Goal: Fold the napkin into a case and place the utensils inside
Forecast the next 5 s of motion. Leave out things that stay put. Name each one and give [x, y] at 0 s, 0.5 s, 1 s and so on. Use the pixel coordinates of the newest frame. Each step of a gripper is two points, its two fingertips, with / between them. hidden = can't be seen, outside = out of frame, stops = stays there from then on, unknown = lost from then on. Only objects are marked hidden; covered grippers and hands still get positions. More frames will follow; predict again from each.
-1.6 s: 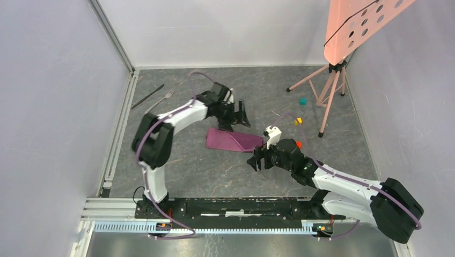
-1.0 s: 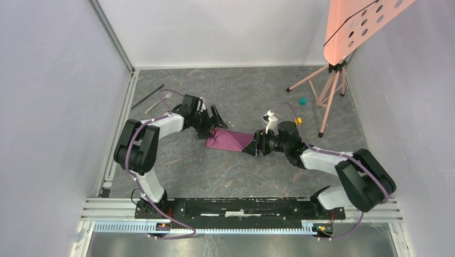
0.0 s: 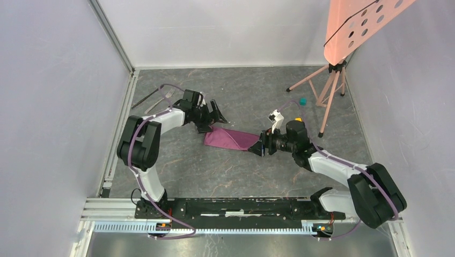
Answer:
silver fork: [159, 103] [159, 103] [159, 103] [162, 105] [177, 117] [191, 129] [201, 133] [210, 136] [217, 137] stops
robot's left gripper: [213, 130]/[226, 122] [176, 86]/[194, 89] [153, 94]/[170, 93] [159, 101]/[166, 101] [163, 112]/[163, 112] [182, 125]/[182, 125] [194, 138]/[194, 138] [205, 136]/[205, 136] [215, 134]/[215, 134] [221, 136]/[221, 135] [214, 141]/[221, 124]
robot's right gripper: [248, 149]/[256, 144] [249, 160]/[256, 153] [247, 166]/[253, 159] [247, 167]/[253, 160] [249, 162]/[256, 155] [251, 159]/[259, 152] [252, 158]/[260, 152] [253, 158]/[261, 152] [253, 159]/[261, 152] [257, 156]/[265, 149] [257, 156]/[265, 150]

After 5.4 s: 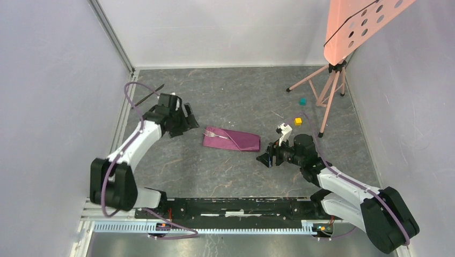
silver fork: [220, 137] [220, 137] [220, 137] [222, 136] [223, 135] [229, 135] [231, 135] [232, 136] [233, 136] [235, 136] [237, 136]
robot's left gripper: [184, 133]/[199, 126] [196, 131]/[204, 128] [201, 129]/[204, 128] [205, 133]/[205, 133] [206, 130]/[206, 130] [213, 130]/[213, 130] [215, 131]/[215, 131] [215, 131]/[215, 131] [215, 132]/[215, 132] [217, 131]/[217, 131] [219, 129]/[219, 128]
robot's right gripper: [257, 157]/[265, 151] [256, 157]/[265, 151] [256, 158]/[264, 152] [256, 158]/[264, 152] [256, 158]/[264, 152] [256, 158]/[264, 152] [262, 154]/[272, 150] [263, 149]/[270, 148] [263, 143]/[269, 143] [263, 146]/[266, 146] [263, 146]/[265, 146]

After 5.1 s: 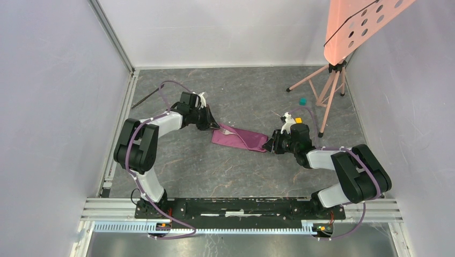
black knife: [148, 97] [148, 97] [148, 97] [148, 97] [149, 97] [154, 104] [151, 110] [151, 110] [151, 110] [153, 111] [170, 119]
robot's left gripper: [220, 128]/[220, 128] [218, 130]/[221, 129] [184, 110]/[201, 105] [149, 90]/[163, 80] [144, 92]/[154, 80] [153, 103]/[163, 95] [163, 124]/[177, 117] [144, 117]/[156, 108] [149, 120]/[156, 115] [152, 114]/[152, 114] [174, 114]/[174, 114]

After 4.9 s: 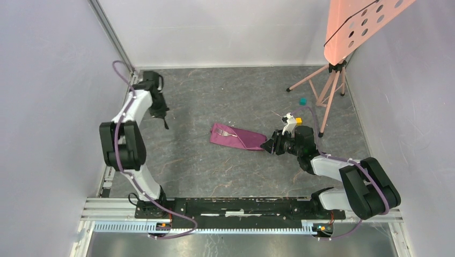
black knife: [161, 112] [208, 144] [209, 146] [208, 146] [203, 145] [198, 138] [200, 138] [203, 143] [209, 140] [214, 139] [223, 138]
robot's left gripper: [165, 117]/[165, 117] [190, 126]/[190, 126] [198, 137]/[210, 136] [204, 147]/[212, 147] [206, 146]/[206, 146] [194, 133]/[194, 133] [205, 135]/[205, 135] [206, 144]/[206, 144] [212, 139]/[212, 139] [212, 139]/[212, 139] [223, 139]/[223, 139]

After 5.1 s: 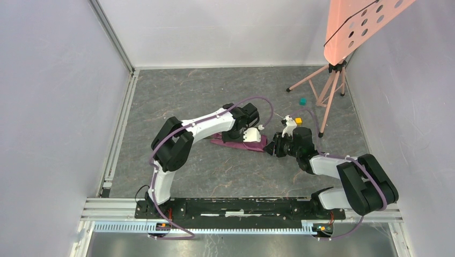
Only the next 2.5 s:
robot's left gripper: [224, 140]/[224, 140] [232, 142]/[232, 142] [234, 143]/[234, 143] [234, 138]/[233, 144] [227, 123]/[230, 135] [174, 114]/[188, 130]
robot's right gripper: [264, 148]/[267, 148] [264, 149]/[266, 148] [264, 149]/[266, 148] [264, 149]/[267, 148] [268, 145]/[277, 143] [297, 125]/[318, 115]

